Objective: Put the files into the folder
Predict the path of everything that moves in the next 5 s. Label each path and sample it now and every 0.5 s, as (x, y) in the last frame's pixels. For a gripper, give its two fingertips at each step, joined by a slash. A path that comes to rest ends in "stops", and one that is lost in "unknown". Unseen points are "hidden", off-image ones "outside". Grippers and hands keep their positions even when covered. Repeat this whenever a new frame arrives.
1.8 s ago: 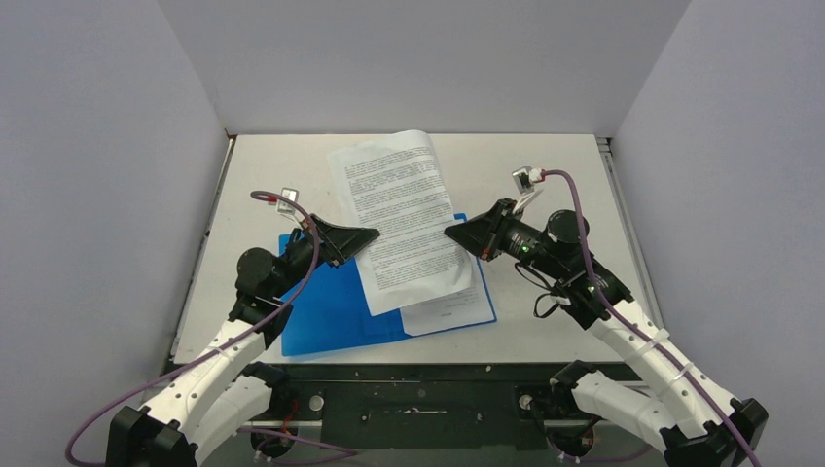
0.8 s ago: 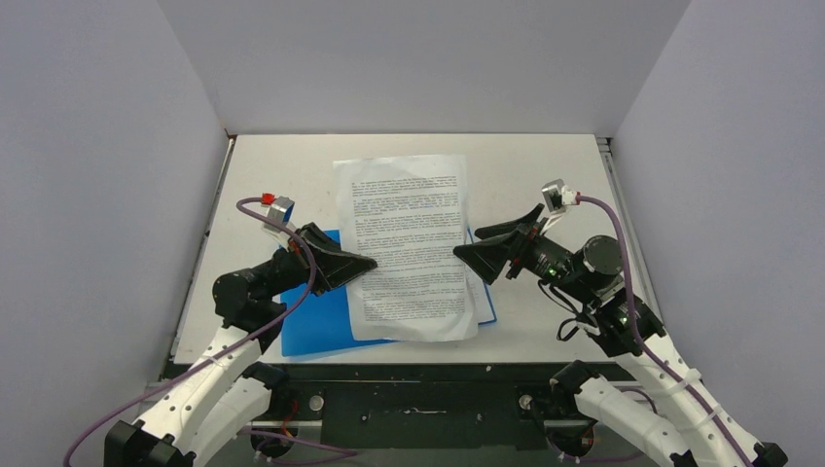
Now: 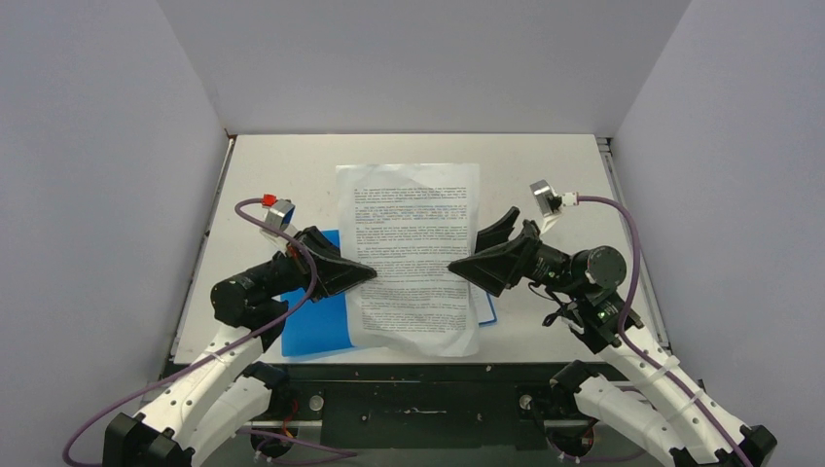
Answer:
printed paper sheet: (410, 258) (414, 248) (413, 245) (415, 245) (413, 246) (412, 249) (411, 248) (430, 234) (456, 245) (460, 244) (442, 253)
robot's left gripper: (376, 268)/(375, 269) (380, 258)/(380, 259) (380, 256)/(380, 256) (380, 256)/(380, 256) (379, 257)/(379, 258) (379, 259)/(378, 259) (379, 258)/(378, 261) (372, 249)/(378, 256) (355, 261)/(378, 258) (361, 290)/(390, 281) (354, 297)/(384, 285)
robot's right gripper: (450, 262)/(449, 243) (453, 265)/(453, 258) (450, 264)/(450, 261) (447, 262)/(448, 260) (448, 259)/(451, 253) (447, 252)/(449, 247) (445, 249)/(446, 247) (456, 237)/(458, 235) (462, 240)/(465, 239) (462, 238)/(464, 237) (448, 240)/(450, 240)

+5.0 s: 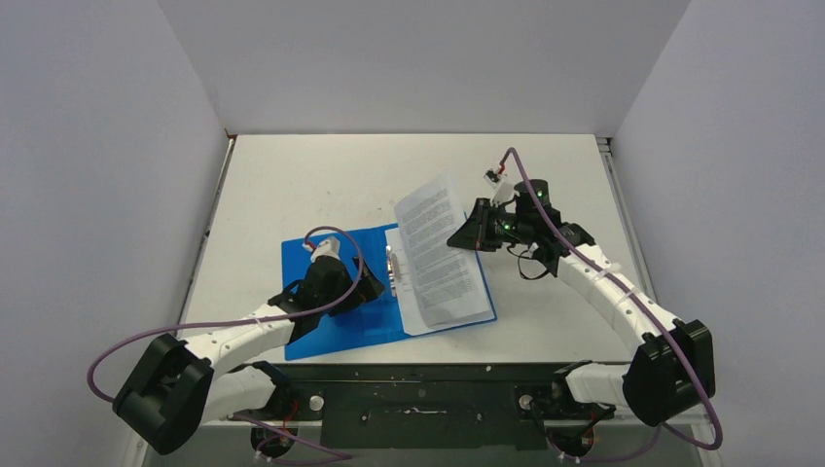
printed paper sheet: (442, 253) (440, 264) (441, 273) stops
robot's left gripper: (354, 299)/(384, 286) (355, 298)/(384, 286) (356, 297)/(385, 285) (358, 297)/(387, 285) (359, 297)/(388, 286) (359, 297)/(388, 286) (358, 297)/(387, 286) (344, 294)/(374, 281) (317, 298)/(349, 280) (302, 289)/(334, 269) (283, 281)/(318, 265)
robot's right gripper: (448, 241)/(450, 241) (457, 252)/(459, 252) (460, 258)/(462, 258) (455, 252)/(458, 252) (451, 257)/(453, 257) (447, 253)/(456, 254) (450, 251)/(474, 254) (445, 240)/(473, 238) (405, 255)/(426, 250) (389, 267)/(403, 264) (390, 267)/(400, 265)

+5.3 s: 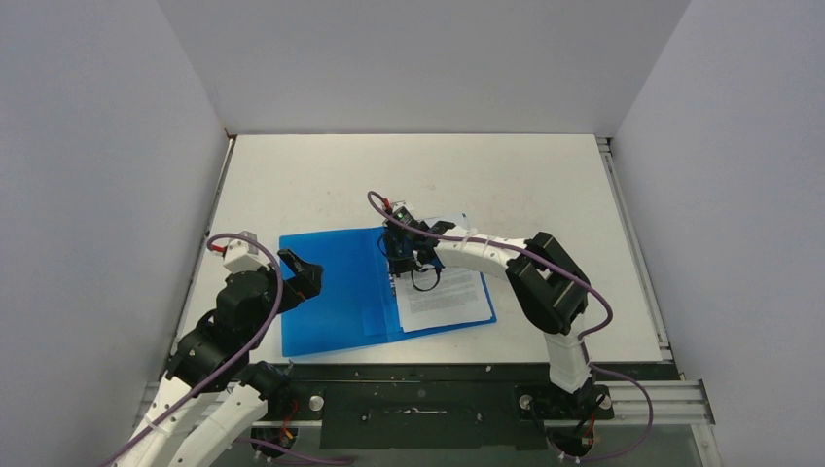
printed paper sheet: (437, 272) (438, 269) (452, 268) (464, 272) stops
blue folder: (383, 285) (386, 286) (402, 288) (414, 289) stops
robot's left gripper: (284, 281)/(319, 266) (295, 281)/(330, 269) (331, 296)/(364, 287) (358, 305)/(389, 297) (363, 305)/(393, 295) stops
robot's right gripper: (391, 269)/(400, 267) (395, 267)/(400, 266) (414, 271)/(419, 269) (425, 276)/(430, 274) (425, 279)/(432, 277) (426, 278)/(435, 276) (426, 268)/(436, 266) (415, 270)/(424, 268) (416, 276)/(422, 274) (419, 280)/(422, 279) (421, 287)/(423, 286)

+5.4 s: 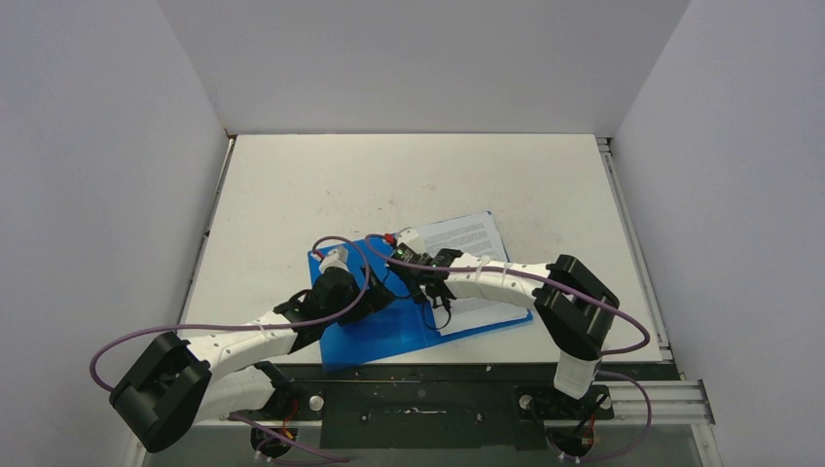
robot's left gripper: (364, 308)/(393, 295) (365, 306)/(394, 294) (365, 306)/(394, 294) (364, 307)/(394, 295) (363, 308)/(392, 297) (360, 296)/(389, 286) (350, 292)/(380, 283) (349, 293)/(379, 284) (349, 294)/(379, 285) (349, 294)/(379, 285) (340, 291)/(372, 281)
robot's right gripper: (423, 292)/(426, 290) (425, 296)/(428, 295) (423, 297)/(426, 295) (418, 293)/(423, 291) (418, 272)/(430, 268) (416, 273)/(427, 270) (416, 277)/(425, 275) (418, 278)/(425, 276) (420, 280)/(425, 278) (420, 278)/(424, 277) (430, 280)/(433, 279)

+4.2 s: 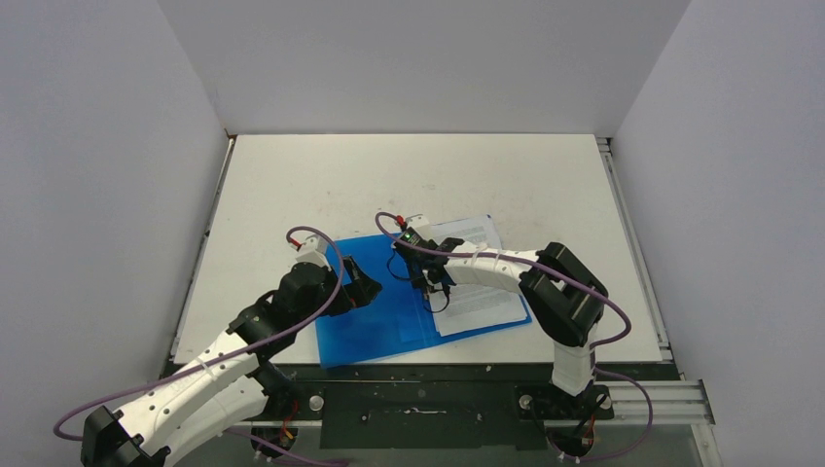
printed paper sheet: (468, 275) (474, 275) (480, 273) (495, 259) (502, 255) (488, 263) (466, 276) (446, 285) (433, 283) (428, 289) (420, 295)
blue folder: (416, 290) (423, 293) (430, 293) (438, 276) (441, 272) (434, 277) (420, 284) (408, 289) (400, 283) (394, 286) (392, 290)
robot's left gripper: (349, 294)/(379, 285) (348, 294)/(379, 285) (336, 286)/(368, 276) (318, 283)/(351, 272) (331, 295)/(361, 285) (355, 293)/(357, 292) (355, 290)/(356, 290) (346, 289)/(347, 288) (332, 276)/(334, 276) stops
robot's right gripper: (420, 279)/(425, 277) (420, 278)/(424, 277) (433, 277)/(436, 276) (446, 260)/(450, 259) (451, 260)/(455, 259) (453, 260)/(457, 260) (449, 264)/(452, 264) (435, 272)/(456, 267) (445, 278)/(481, 270) (451, 290)/(488, 289) (438, 287)/(470, 289)

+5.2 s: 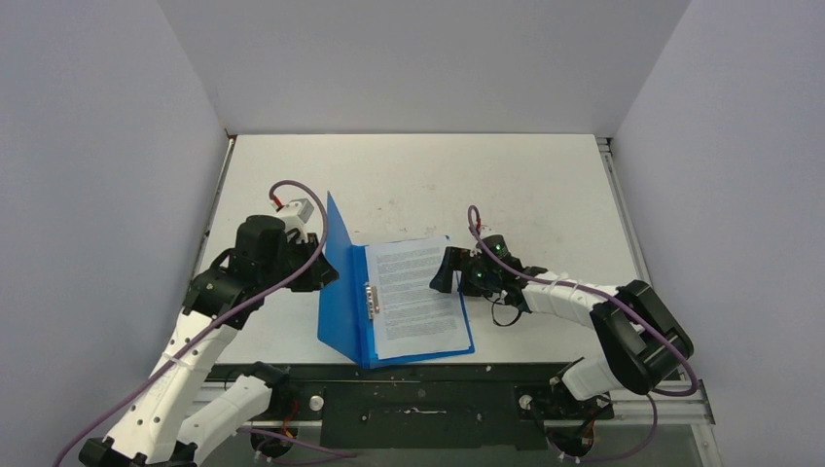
blue folder: (392, 292) (406, 292) (410, 289) (411, 295) (411, 299) (411, 301) (411, 301) (411, 301) (413, 299) stops
robot's left gripper: (333, 274)/(337, 273) (358, 270)/(377, 270) (402, 271)/(422, 275) (426, 286)/(449, 287) (423, 262)/(452, 265) (351, 269)/(385, 261) (341, 289)/(343, 289) (346, 298)/(347, 298) (355, 293)/(356, 293) (360, 291)/(361, 291) (362, 290)/(363, 290)
robot's right gripper: (431, 285)/(461, 288) (428, 285)/(457, 288) (446, 292)/(478, 297) (476, 277)/(513, 285) (475, 277)/(512, 284) (447, 284)/(482, 284) (434, 294)/(468, 294) (429, 296)/(463, 297) (427, 295)/(460, 296) (430, 294)/(464, 295) (433, 295)/(467, 297)

